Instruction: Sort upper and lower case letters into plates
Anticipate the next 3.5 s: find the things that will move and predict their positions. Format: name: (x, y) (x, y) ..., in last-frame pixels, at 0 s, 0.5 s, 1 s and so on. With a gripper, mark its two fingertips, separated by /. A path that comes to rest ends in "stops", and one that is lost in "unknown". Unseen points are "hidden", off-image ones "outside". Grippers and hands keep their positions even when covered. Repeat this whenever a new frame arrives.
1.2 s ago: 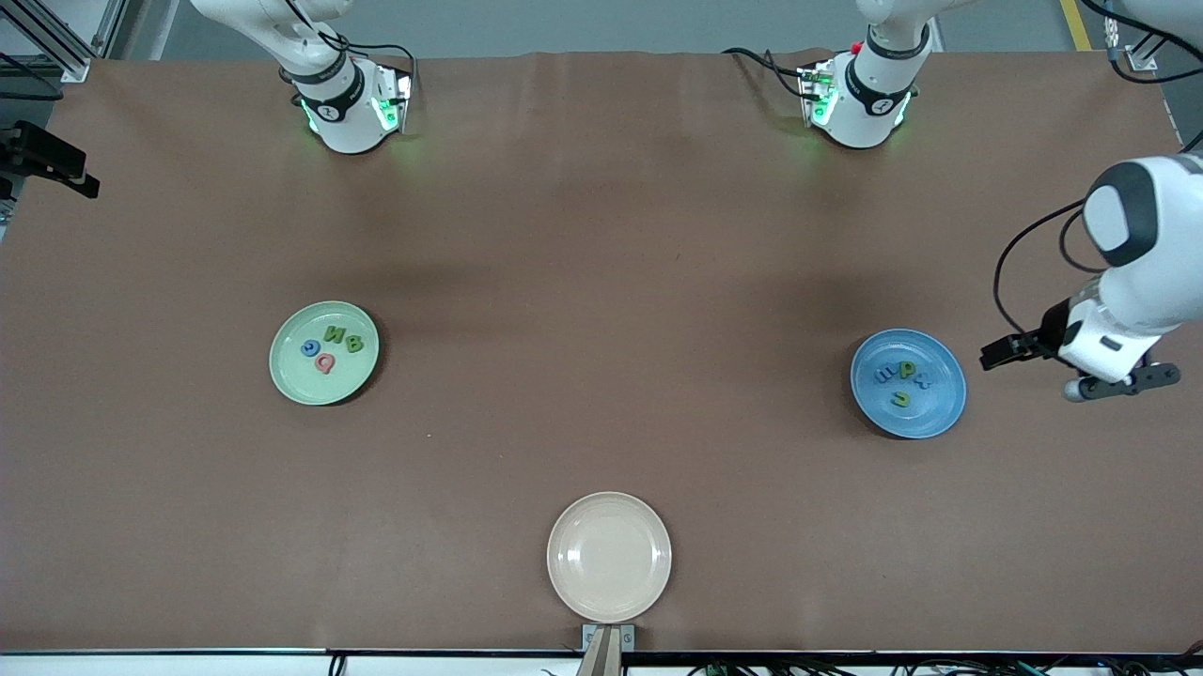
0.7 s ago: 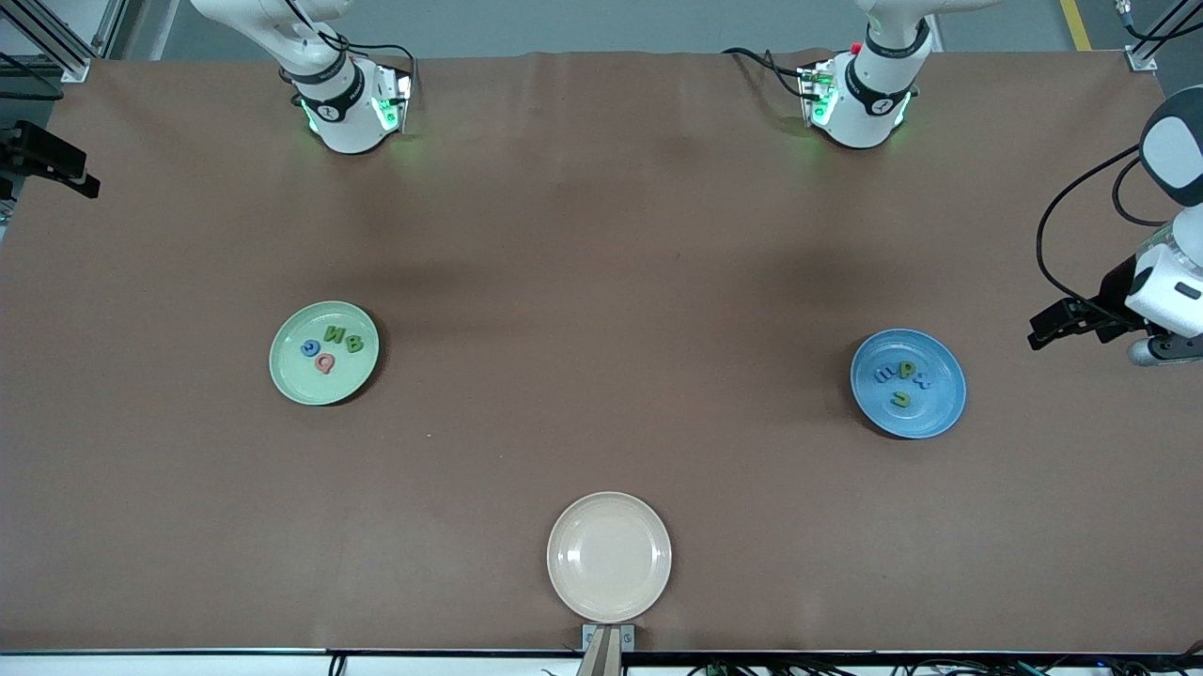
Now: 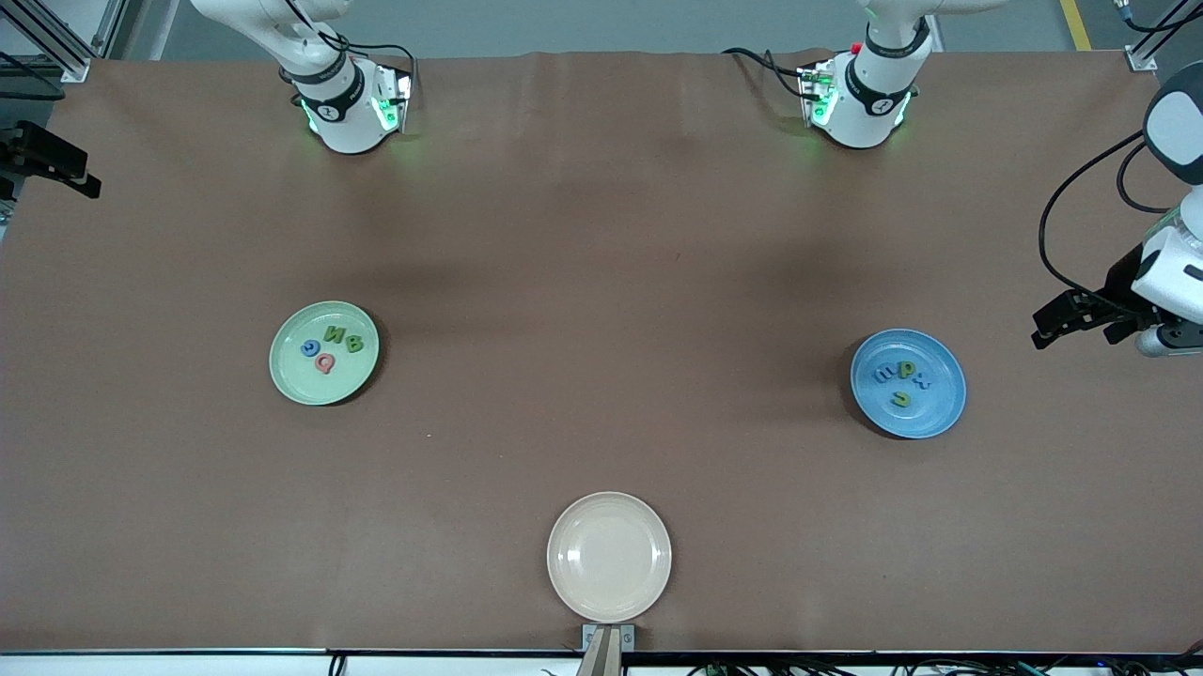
robot's left gripper: (1039, 345)/(1105, 340) (1033, 301)/(1107, 301) (1068, 274)/(1150, 275) (1074, 272)/(1157, 273) (1079, 266)/(1163, 267) (1068, 252)/(1153, 253) stops

